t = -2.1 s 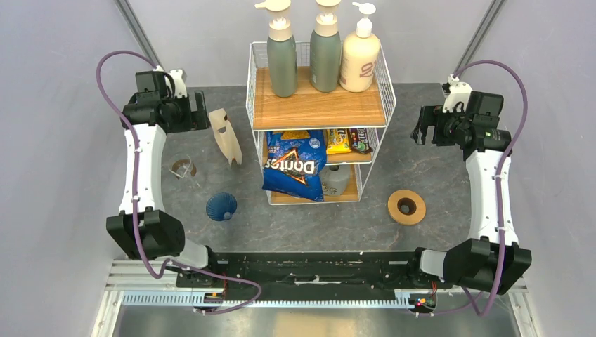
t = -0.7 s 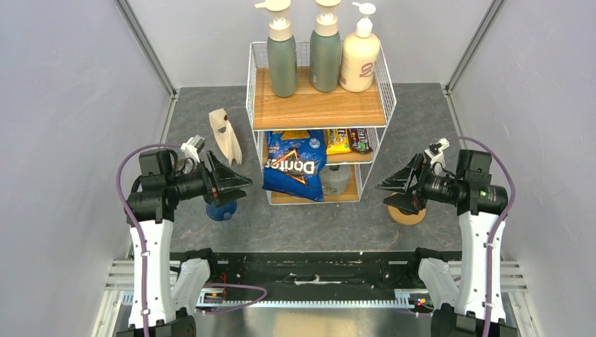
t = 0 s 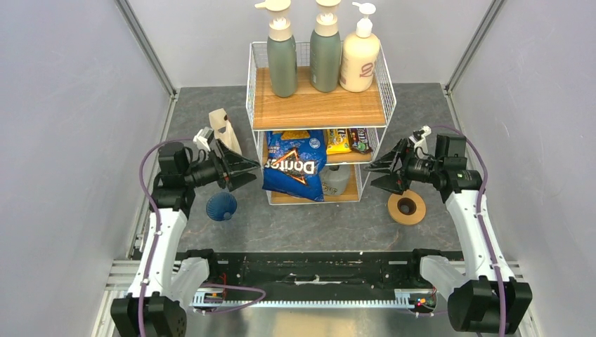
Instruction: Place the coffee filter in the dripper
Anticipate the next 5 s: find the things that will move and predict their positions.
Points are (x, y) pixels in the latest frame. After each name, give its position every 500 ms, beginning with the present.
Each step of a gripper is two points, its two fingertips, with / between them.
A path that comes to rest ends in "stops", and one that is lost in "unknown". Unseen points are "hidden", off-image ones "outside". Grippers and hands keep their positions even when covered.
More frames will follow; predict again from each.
white wire shelf rack with snacks and bottles: (319, 122) (319, 119) (320, 111) (320, 93) (320, 69) (320, 55) stops
robot's left gripper: (256, 176)/(259, 165) (268, 173)/(271, 162) (269, 165)/(272, 154) (271, 145)/(275, 133) (274, 115)/(278, 103) (275, 98)/(279, 86) (269, 96)/(274, 85) (217, 104)/(225, 93) (163, 160)/(187, 151) (160, 183)/(187, 174) (169, 175)/(195, 170)
robot's right gripper: (365, 168)/(371, 182) (364, 166)/(370, 179) (362, 158)/(368, 170) (361, 140)/(366, 151) (360, 111)/(364, 122) (358, 96)/(363, 105) (359, 93)/(363, 102) (361, 109)/(370, 115) (352, 148)/(367, 148) (352, 154)/(368, 153) (352, 157)/(368, 156)

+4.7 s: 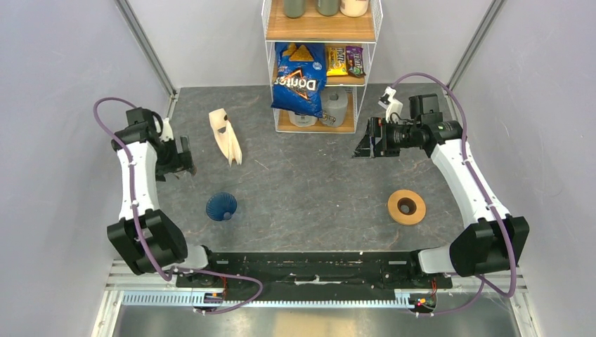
clear glass carafe: (184, 170) (184, 170) (184, 170) (192, 165) (223, 168) (266, 181) (296, 194) (302, 197) stops
robot's left gripper: (166, 179)/(192, 172) (171, 174)/(197, 168) (173, 172)/(195, 167) (179, 168)/(200, 165) (208, 161)/(228, 164) (253, 168)/(267, 182) (290, 183)/(294, 204) (301, 186)/(299, 208) (304, 181)/(301, 207) (268, 154)/(279, 180) (239, 172)/(258, 187)
robot's right gripper: (352, 155)/(368, 154) (352, 158)/(368, 157) (352, 157)/(368, 156) (352, 158)/(368, 157) (352, 158)/(368, 157) (355, 155)/(372, 156) (375, 145)/(391, 152) (377, 147)/(394, 154) (377, 149)/(393, 156) (392, 164)/(412, 163) (418, 189)/(436, 188)

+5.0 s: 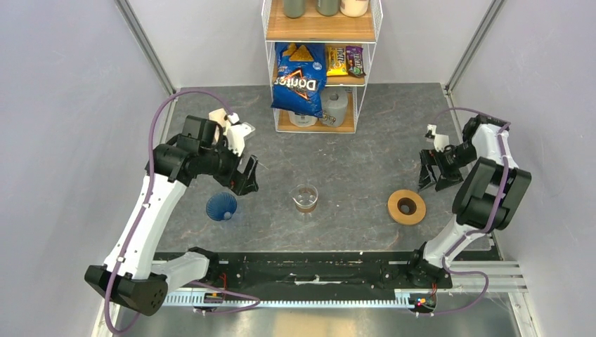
wooden ring dripper holder: (406, 207) (406, 207) (401, 203) (396, 199) (361, 178) (325, 180) (312, 182) (305, 186) (304, 190) stops
robot's left gripper: (239, 173)/(257, 187) (239, 172)/(257, 181) (241, 172)/(259, 179) (243, 171)/(260, 178) stops
robot's right gripper: (418, 190)/(435, 190) (414, 204)/(427, 204) (411, 204)/(416, 205) (411, 198)/(411, 198) (379, 172)/(379, 172) (342, 180)/(342, 180) (327, 179)/(327, 179) (322, 184)/(322, 184) (321, 187)/(321, 187) stops

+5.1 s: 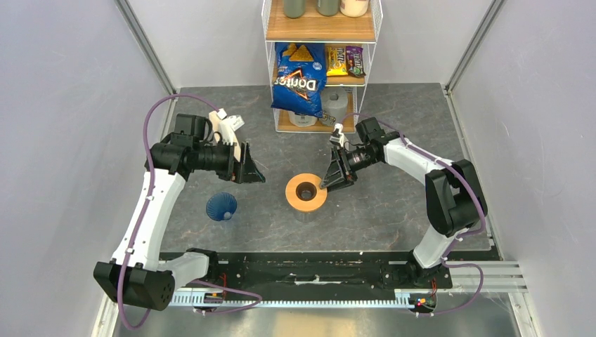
blue ribbed cone dripper: (222, 207) (222, 207) (222, 207) (222, 207) (222, 207) (229, 203) (254, 188) (280, 174) (294, 178) (303, 185) (306, 186)
robot's left gripper: (250, 175)/(264, 179) (250, 177)/(264, 181) (250, 178)/(264, 181) (224, 180)/(243, 185) (198, 197)/(215, 202) (206, 202)/(214, 206) (211, 188)/(211, 188) (265, 163)/(265, 163) (291, 170)/(291, 170) (293, 180)/(293, 180) (296, 180)/(296, 180)
robot's right gripper: (321, 187)/(326, 190) (325, 192)/(329, 194) (320, 192)/(324, 193) (327, 192)/(335, 194) (342, 182)/(354, 181) (346, 184)/(358, 184) (350, 177)/(363, 176) (359, 168)/(376, 162) (372, 162)/(394, 153) stops

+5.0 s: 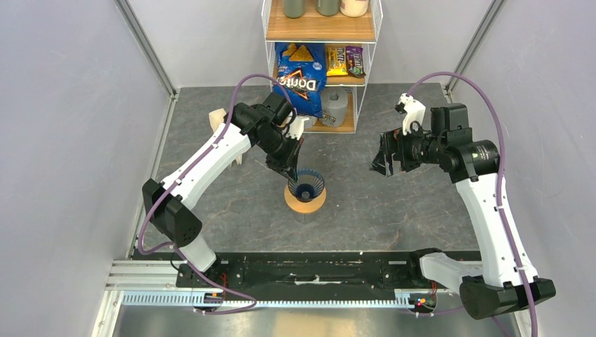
robot's left gripper: (296, 180)/(296, 180) (296, 180)/(296, 180) (295, 179)/(295, 179) (294, 181)/(299, 182) (272, 169)/(285, 172) (284, 177)/(291, 178) (286, 182)/(291, 183) (289, 185)/(291, 186) (292, 185)/(292, 185) stops
robot's right gripper: (371, 166)/(393, 157) (369, 166)/(390, 157) (367, 166)/(388, 158) (365, 166)/(385, 158) (349, 168)/(365, 167) (327, 176)/(336, 176) (321, 180)/(328, 179) (320, 183)/(324, 182) stops

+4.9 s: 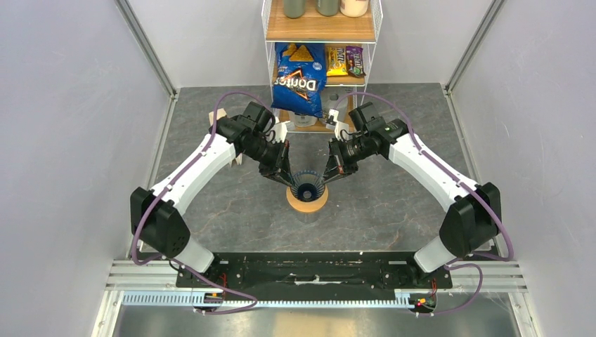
robot's left gripper: (294, 185)/(294, 185) (294, 185)/(294, 185) (293, 185)/(297, 185) (286, 179)/(300, 180) (228, 147)/(246, 145) (213, 141)/(223, 141) (218, 129)/(226, 129) (219, 129)/(228, 129) stops
robot's right gripper: (321, 182)/(321, 182) (321, 181)/(321, 181) (318, 180)/(320, 180) (313, 179)/(327, 177) (332, 161)/(348, 157) (339, 158)/(356, 154) stops

